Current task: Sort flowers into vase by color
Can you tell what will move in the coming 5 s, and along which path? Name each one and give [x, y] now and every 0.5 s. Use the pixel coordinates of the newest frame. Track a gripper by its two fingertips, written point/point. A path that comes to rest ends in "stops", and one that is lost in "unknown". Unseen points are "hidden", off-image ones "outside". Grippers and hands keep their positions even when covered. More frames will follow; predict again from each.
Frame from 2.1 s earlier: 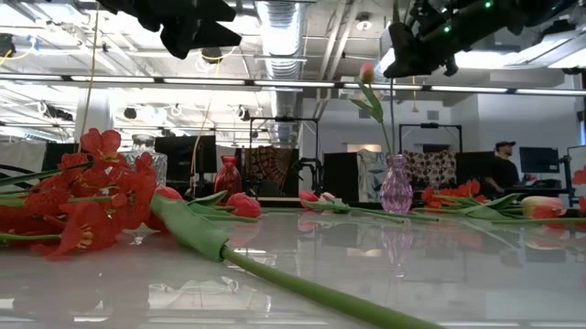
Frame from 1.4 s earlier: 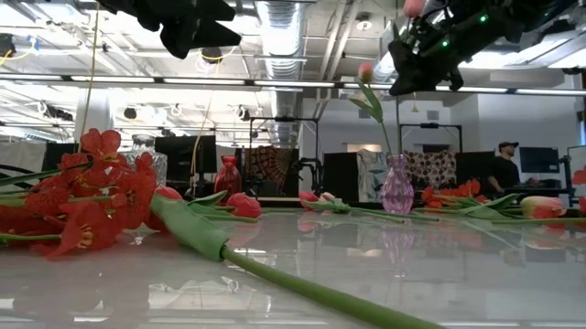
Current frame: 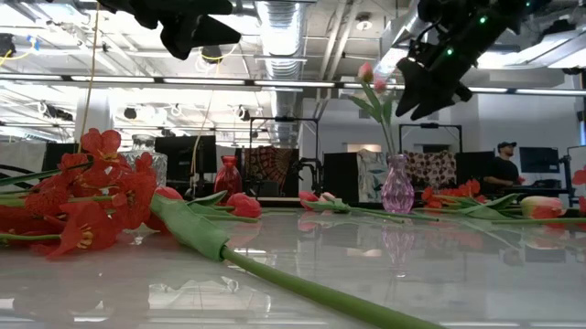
robot's left gripper: [239, 38]/[232, 13] [236, 41]/[226, 15] [228, 58]/[217, 36] [224, 66]/[212, 46] [185, 100]/[161, 76] [154, 130]/[130, 119] [189, 173]/[152, 178] [198, 197]/[173, 203] [190, 202]/[175, 205] [196, 200]/[181, 203] [188, 215]/[173, 219]
robot's right gripper: [396, 115]/[411, 119] [387, 95]/[399, 109] [373, 113]/[384, 127] [342, 151]/[354, 159] [293, 120]/[303, 131] [289, 118]/[299, 130] stops

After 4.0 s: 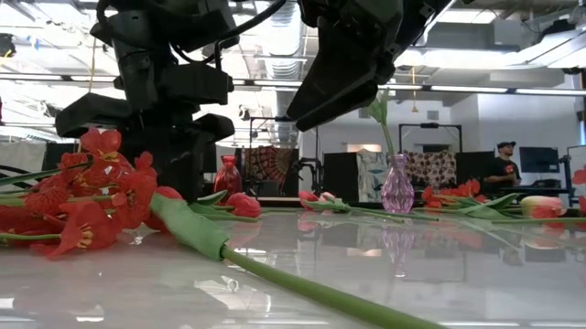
pink tulip: [167, 211] [167, 211] [167, 211] [167, 211] [168, 206] [174, 179] [166, 135] [157, 91] [153, 90] [157, 97] [168, 101]
robot's left gripper: [190, 202]/[175, 205] [196, 200]/[181, 203] [188, 215]/[173, 219] [184, 217]/[169, 221] [177, 223]/[176, 223] [188, 179]/[188, 179] [191, 101]/[191, 101] [199, 76]/[199, 76] [198, 79]/[198, 79] [181, 93]/[181, 93] [195, 120]/[195, 120]
robot's right gripper: [290, 116]/[300, 128] [290, 116]/[299, 128] [290, 116]/[299, 128] [288, 114]/[298, 127] [289, 115]/[299, 127] [290, 113]/[300, 127] [299, 114]/[308, 129] [311, 110]/[320, 130] [293, 108]/[311, 136] [268, 83]/[287, 121] [243, 46]/[263, 92]

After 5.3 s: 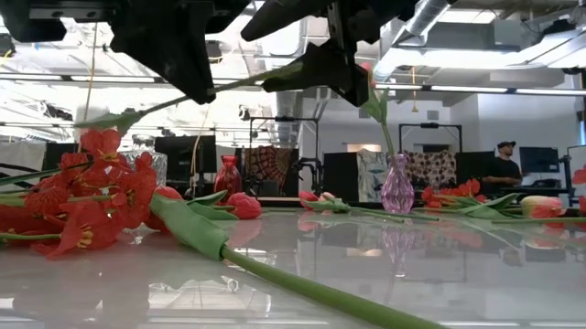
pink tulip: [174, 103] [191, 96] [207, 88] [214, 87] [197, 78] [211, 99] [213, 77] [217, 57] [223, 26] [229, 1] [229, 0]
robot's left gripper: [208, 103]/[208, 103] [228, 93]/[228, 93] [242, 84]/[242, 84] [245, 83]/[245, 83] [251, 84]/[243, 90] [254, 81]/[231, 97] [221, 27]/[200, 29] outside outside outside outside
robot's right gripper: [245, 41]/[265, 89] [244, 38]/[265, 88] [250, 52]/[271, 97] [259, 75]/[268, 93] [264, 83]/[265, 85] [279, 109]/[280, 110] [289, 117]/[290, 118] [275, 81]/[276, 82] [248, 27]/[249, 29] [243, 8]/[245, 10] [243, 9]/[245, 11]

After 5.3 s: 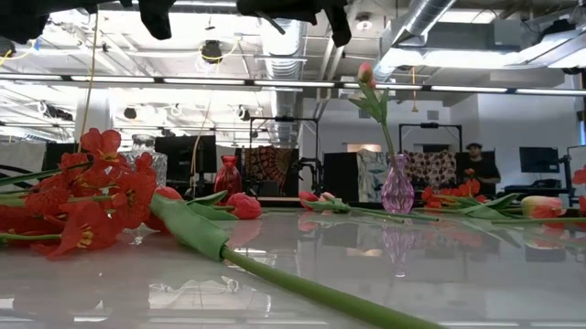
pink tulip: [229, 0] [229, 0] [235, 1] [231, 10] [235, 28] [238, 37] [245, 38] [255, 37] [258, 40] [262, 40] [302, 37]
robot's left gripper: outside outside outside outside outside outside outside outside outside [255, 9]/[252, 4] [227, 0]/outside
robot's right gripper: [243, 9]/[245, 11] [243, 8]/[246, 12] outside/[240, 10] outside/[277, 12] outside [305, 3]/[322, 26] outside/[268, 18] outside/[248, 27] [241, 16]/[247, 28] [246, 26]/[247, 27] [287, 15]/[288, 16]

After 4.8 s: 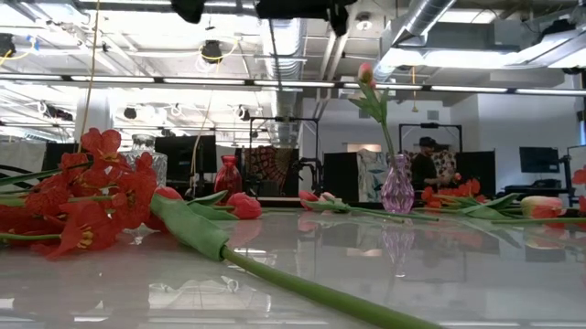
pink tulip: [273, 37] [346, 38] [384, 32] [391, 39] [396, 50] [401, 67] [406, 83] [399, 98] [393, 103] [382, 113] [377, 115]
robot's left gripper: outside [230, 13]/[223, 2] outside outside outside outside outside outside [227, 9]/outside stops
robot's right gripper: [261, 13]/[262, 14] [333, 15]/[334, 16] outside [389, 3]/[389, 4] [396, 40]/[397, 41] [402, 74]/[403, 75] [400, 92]/[400, 92] [389, 107]/[390, 107] [384, 114]/[386, 115] [382, 118]/[386, 120] [387, 112]/[400, 117]

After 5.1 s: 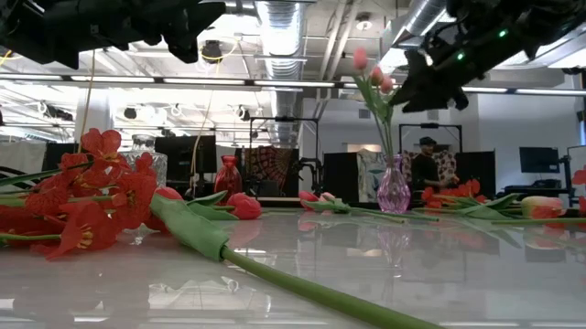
pink tulip: [355, 208] [355, 208] [355, 208] [355, 208] [355, 208] [355, 208] [355, 208] [357, 208] [353, 208] [349, 191] [352, 150]
robot's left gripper: [225, 7]/outside [226, 15]/outside [227, 63]/[221, 55] [224, 52]/[219, 39] [237, 57]/[231, 40] [233, 65]/[226, 48] [232, 66]/[225, 49] [232, 66]/[225, 49] [231, 64]/[224, 47] [229, 61]/[221, 43] [229, 59]/[221, 41]
robot's right gripper: [389, 104]/[402, 111] [389, 65]/[397, 78] [365, 39]/[369, 57] [339, 74]/[348, 89] [341, 169]/[362, 171] [342, 196]/[354, 196] [346, 203]/[357, 202] [349, 212]/[360, 211] [357, 216]/[363, 216] [366, 214]/[366, 214] [358, 160]/[359, 160]

